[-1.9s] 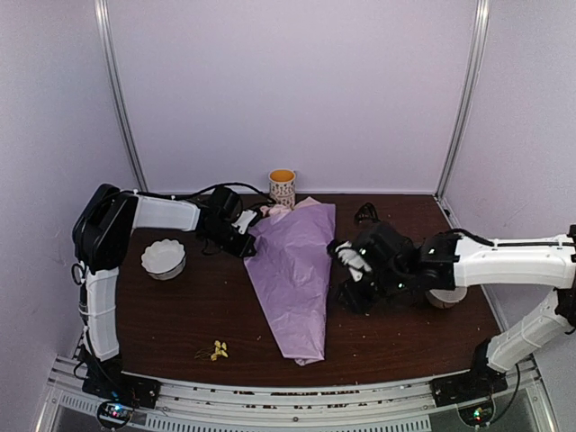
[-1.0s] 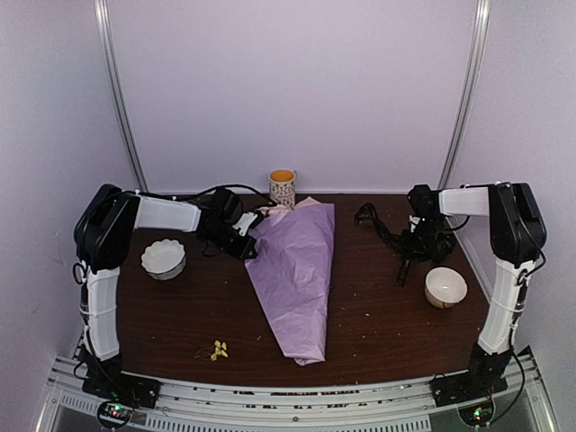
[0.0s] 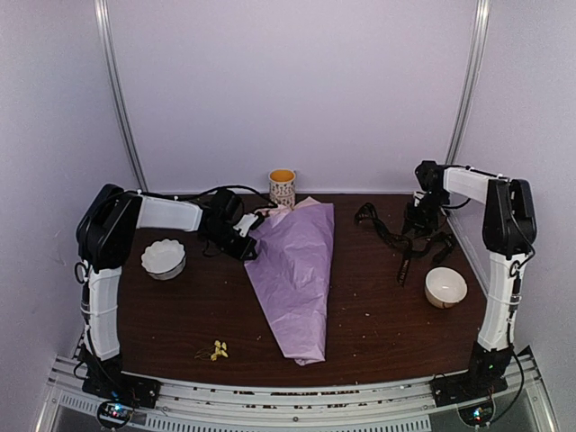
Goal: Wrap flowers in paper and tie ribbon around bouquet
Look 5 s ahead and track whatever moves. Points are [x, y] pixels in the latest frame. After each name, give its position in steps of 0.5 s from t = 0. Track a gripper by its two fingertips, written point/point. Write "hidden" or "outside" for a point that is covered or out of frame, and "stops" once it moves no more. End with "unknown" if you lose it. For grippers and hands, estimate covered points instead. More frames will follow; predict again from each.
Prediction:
black ribbon: [404, 243] [404, 243] [394, 260] [385, 278] [375, 296] stops
robot's left gripper: [255, 258]/[255, 258] [256, 257]/[256, 257] [257, 258]/[257, 258] [256, 256]/[256, 256] [255, 256]/[255, 257] [255, 256]/[255, 256] [255, 256]/[255, 256] [254, 248]/[261, 251] [323, 256]/[322, 278] [365, 319]/[352, 341] [365, 334]/[353, 353]
robot's right gripper: [403, 234]/[413, 237] [405, 240]/[411, 242] [402, 214]/[402, 214] [352, 311]/[357, 309] [321, 291]/[343, 285] [306, 295]/[331, 297] [296, 297]/[317, 301] [304, 299]/[304, 299] [304, 297]/[304, 297] stops

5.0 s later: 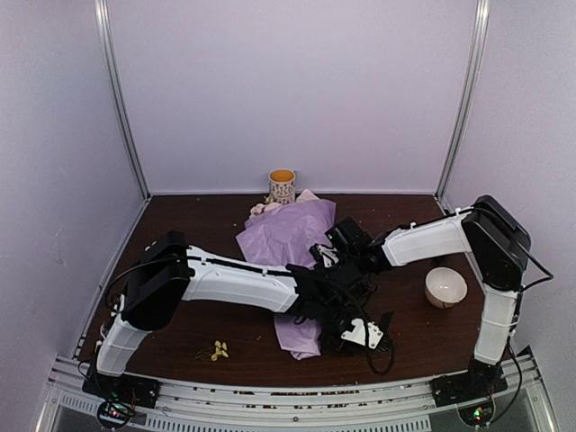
purple paper-wrapped bouquet: [289, 265] [292, 258] [290, 242] [296, 245] [302, 267] [293, 271] [295, 274] [298, 277] stops
black ribbon: [374, 296] [373, 293] [365, 290] [340, 298] [288, 271] [249, 264] [279, 269] [308, 273] [324, 275] stops
robot's left gripper: [365, 334]/[353, 353] [340, 340]/[340, 340] [258, 343]/[258, 344] [229, 271]/[229, 271] [189, 176]/[189, 176] [183, 125]/[183, 125] [305, 259]/[305, 259] [311, 273]/[311, 273] stops
robot's right gripper: [307, 295]/[307, 295] [310, 291]/[310, 291] [313, 267]/[313, 267] [319, 270]/[319, 270] [320, 297]/[320, 297] [305, 302]/[305, 302] [305, 305]/[309, 306] [325, 280]/[339, 280] [407, 218]/[440, 232] [400, 246]/[420, 263] [396, 260]/[405, 269]

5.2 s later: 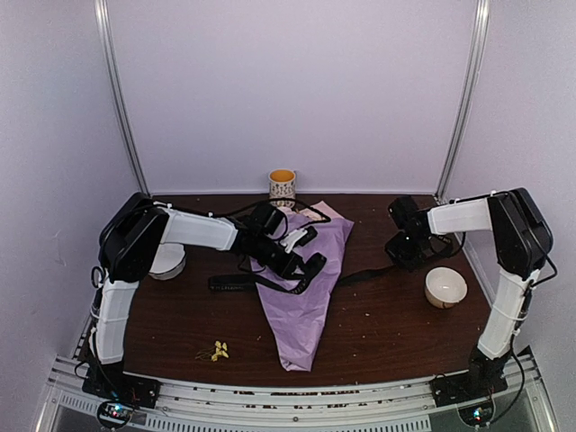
black ribbon: [324, 275] [312, 263] [298, 264] [287, 259] [286, 254] [285, 257] [283, 262] [284, 263] [286, 264] [288, 264] [292, 259]
robot's left gripper: [309, 277]/[309, 277] [308, 274]/[308, 274] [297, 257]/[297, 257] [269, 230]/[269, 230] [274, 223]/[274, 223] [275, 219]/[275, 219] [273, 218]/[273, 219] [277, 219]/[277, 219] [275, 207]/[281, 215] [259, 241]/[273, 250] [263, 253]/[263, 253]
robot's right gripper: [397, 264]/[397, 264] [367, 200]/[367, 200] [307, 241]/[307, 241] [275, 220]/[276, 220] [269, 222]/[280, 224] [266, 238]/[281, 238] [287, 261]/[306, 255] [268, 236]/[281, 232] [279, 230]/[279, 230] [294, 239]/[294, 239] [311, 210]/[311, 210]

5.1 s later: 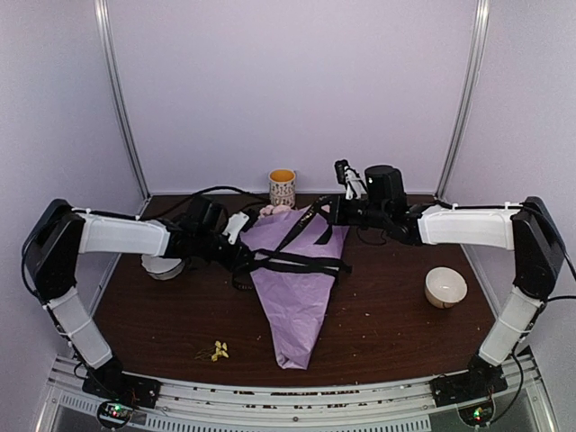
black ribbon: [293, 257] [286, 265] [289, 266] [291, 268] [291, 269] stops
robot's left gripper: [253, 257]/[253, 257] [228, 269]/[230, 270] [229, 239]/[242, 246] [264, 261]/[269, 278] [260, 260]/[265, 276] [270, 256]/[272, 277] [273, 278]/[272, 297] [275, 283]/[275, 283] [282, 265]/[282, 265] [281, 274]/[280, 292] [281, 284]/[281, 285]
robot's right gripper: [314, 208]/[314, 208] [316, 231]/[316, 231] [316, 234]/[316, 234] [316, 238]/[316, 238] [317, 241]/[317, 241] [321, 237]/[321, 237] [325, 238]/[325, 238] [325, 240]/[325, 240] [312, 251]/[312, 251] [317, 248]/[317, 248] [322, 246]/[322, 246]

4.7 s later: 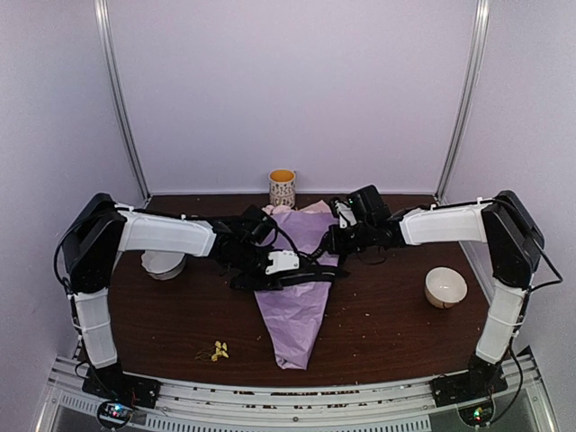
robot's left gripper: [282, 275]/[281, 290] [281, 282]/[281, 282] [286, 266]/[286, 266] [290, 263]/[290, 263] [291, 261]/[291, 262] [292, 257]/[292, 258] [290, 255]/[290, 255] [291, 256]/[291, 256] [291, 254]/[291, 255] stops
robot's right gripper: [322, 246]/[322, 246] [319, 248]/[319, 248] [304, 258]/[304, 258] [294, 287]/[298, 284] [307, 267]/[316, 264] [314, 262]/[321, 260] [290, 272]/[294, 270] [299, 276]/[309, 271] [292, 273]/[300, 270] [290, 264]/[301, 260] [294, 266]/[294, 266]

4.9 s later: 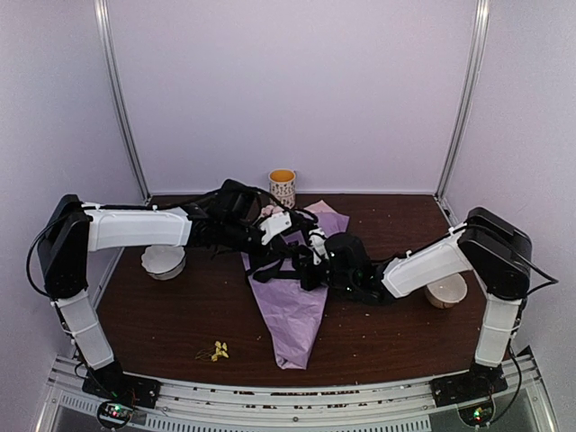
black ribbon: [289, 269] [289, 269] [291, 281] [291, 288] [291, 292] [292, 293] [296, 284] [299, 278] [295, 278] [290, 274] [293, 264]
robot's left gripper: [291, 254]/[291, 255] [285, 252]/[285, 252] [278, 271]/[281, 285] [272, 243]/[276, 250] [287, 272]/[291, 288] [281, 282]/[283, 291] [276, 266]/[276, 266] [211, 251]/[211, 251] [203, 248]/[203, 248] [240, 228]/[240, 228] [237, 224]/[237, 224]
robot's right gripper: [294, 264]/[294, 264] [296, 280]/[296, 280] [301, 322]/[301, 322] [306, 332]/[306, 332] [304, 333]/[304, 333] [306, 332]/[306, 332] [329, 313]/[329, 313] [382, 278]/[382, 278] [364, 260]/[364, 260] [305, 232]/[305, 232] [303, 225]/[303, 225]

